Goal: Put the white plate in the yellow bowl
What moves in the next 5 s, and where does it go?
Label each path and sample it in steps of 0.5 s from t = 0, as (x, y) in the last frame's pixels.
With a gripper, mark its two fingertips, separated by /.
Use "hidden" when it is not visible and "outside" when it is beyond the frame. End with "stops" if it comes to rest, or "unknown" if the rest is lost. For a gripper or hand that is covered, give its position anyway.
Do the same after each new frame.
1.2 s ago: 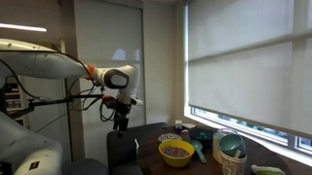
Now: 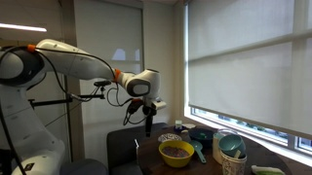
white patterned plate: (170, 139) (170, 139) (170, 139) (170, 139) (170, 139) (170, 135) (170, 128) (171, 123) (173, 138) (176, 141) (179, 141)
gripper: (148, 136)/(150, 127) (151, 135)/(154, 127) (152, 136)/(158, 128) (157, 139)/(164, 131) (159, 144)/(165, 139) (161, 143)/(163, 142) (166, 134)/(166, 133) (165, 128)/(166, 127) (163, 145)/(164, 144) (164, 148)/(165, 147) (169, 146)/(169, 146)

